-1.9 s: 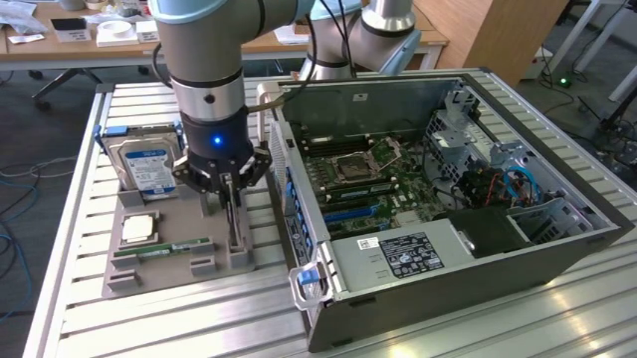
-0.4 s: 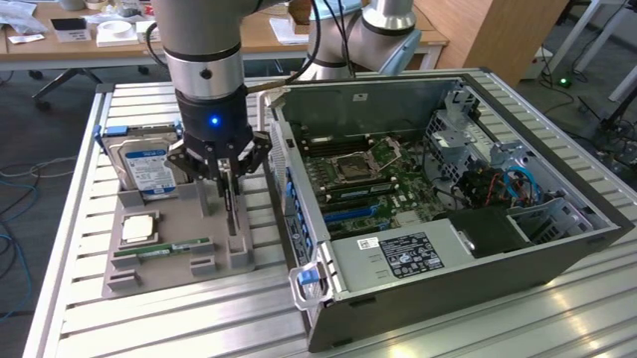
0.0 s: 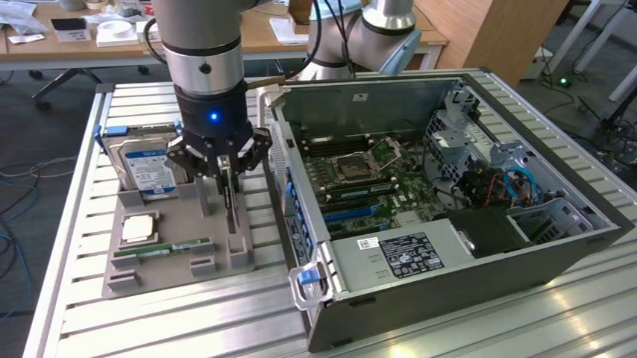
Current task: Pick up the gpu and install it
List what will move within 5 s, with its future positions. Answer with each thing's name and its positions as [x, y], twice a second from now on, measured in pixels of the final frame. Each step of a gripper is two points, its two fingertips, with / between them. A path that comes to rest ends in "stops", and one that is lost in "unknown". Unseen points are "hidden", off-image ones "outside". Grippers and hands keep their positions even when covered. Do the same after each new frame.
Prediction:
graphics card: [228, 194] [228, 191] [227, 188] [227, 185] [227, 183] [227, 181] [226, 179] [226, 177] [226, 175] [225, 172] [225, 169]
gripper: [235, 187]/[223, 188] [234, 184]/[223, 186] [234, 181]/[222, 182] [233, 178]/[222, 180] [233, 176]/[221, 177] [233, 174]/[221, 175] [233, 172]/[221, 173] [232, 170]/[220, 171] [232, 168]/[220, 169] stops

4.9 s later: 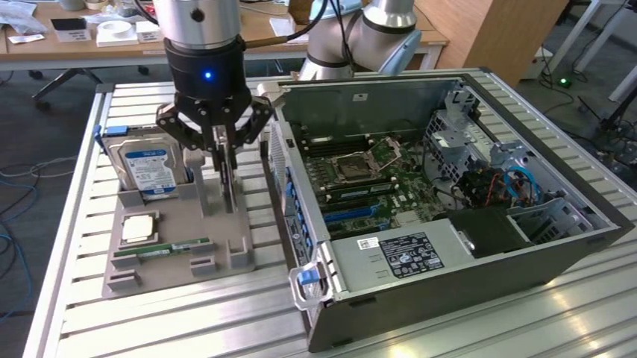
graphics card: [225, 170] [224, 166] [224, 161] [224, 157] [223, 153] [223, 149] [223, 148] [223, 148] [223, 147] [222, 144] [222, 140]
gripper: [232, 164]/[219, 166] [231, 161]/[219, 163] [231, 156]/[218, 157] [230, 151]/[217, 152] [230, 147]/[217, 148] [229, 144]/[216, 146] [229, 144]/[216, 145] [229, 144]/[216, 145] [229, 142]/[216, 144] [229, 140]/[215, 141] [228, 136]/[215, 137]

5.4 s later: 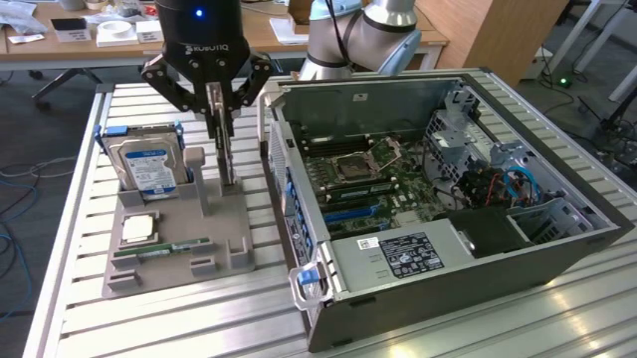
graphics card: [221, 136] [221, 136] [221, 135] [221, 133] [221, 130] [220, 124] [222, 122] [225, 122] [228, 122] [230, 121] [236, 121]
gripper: [228, 133]/[214, 134] [228, 133]/[214, 134] [228, 133]/[214, 134] [228, 132]/[214, 133] [227, 127]/[213, 128] [226, 121]/[212, 122] [226, 120]/[212, 122] [227, 120]/[212, 122] [229, 120]/[215, 121] [233, 120]/[219, 121] [241, 119]/[227, 120]

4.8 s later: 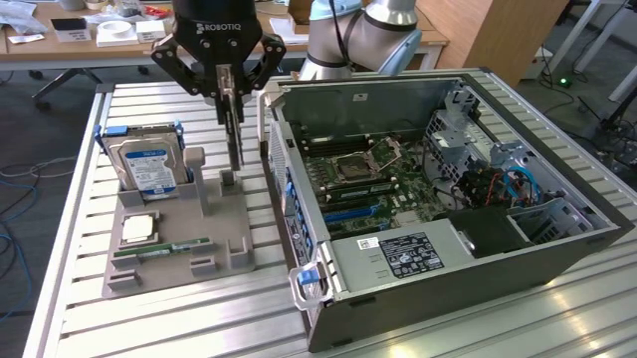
graphics card: [232, 121] [242, 120] [253, 120] [264, 119] [276, 117] [289, 116] [301, 114] [311, 113] [319, 112] [327, 111] [334, 110]
gripper: [237, 119]/[224, 121] [247, 118]/[233, 120] [256, 117]/[243, 119] [267, 116]/[254, 117] [278, 115]/[265, 116] [289, 113]/[276, 114] [301, 112]/[288, 113] [310, 110]/[298, 111] [318, 109]/[306, 110] [327, 108]/[315, 109] [334, 107]/[322, 108]

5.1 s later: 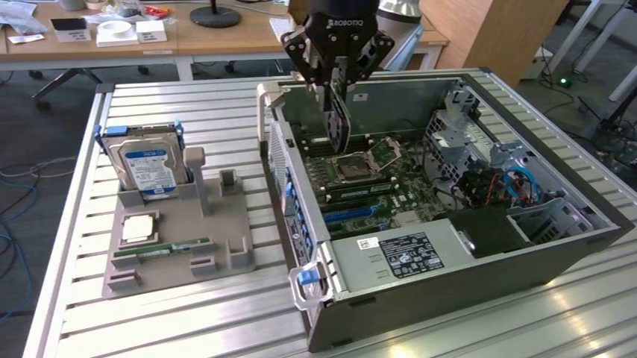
graphics card: [335, 109] [343, 109] [350, 108] [357, 107] [363, 106] [365, 106] [368, 106] [371, 105] [375, 104] [379, 103] [383, 102]
gripper: [336, 106]/[324, 107] [343, 105]/[331, 106] [350, 104]/[339, 105] [356, 103]/[345, 104] [362, 102]/[351, 103] [364, 101]/[353, 102] [365, 101]/[354, 102] [370, 101]/[359, 102] [376, 100]/[365, 101] [380, 99]/[369, 100] [383, 99]/[372, 99]

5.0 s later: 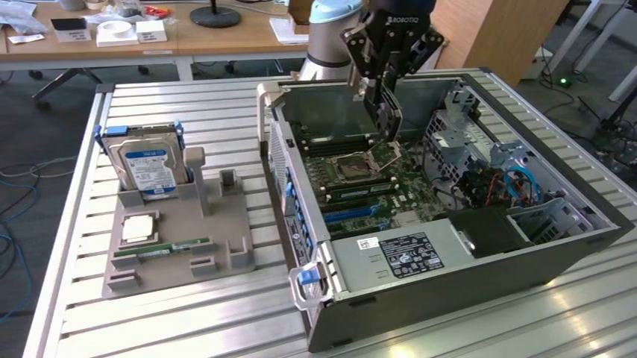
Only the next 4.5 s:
gripper: [383, 99]/[372, 99] [385, 98]/[374, 98] [387, 97]/[377, 98] [388, 97]/[378, 97] [389, 97]/[379, 97] [391, 96]/[380, 97] [392, 96]/[382, 97] stops

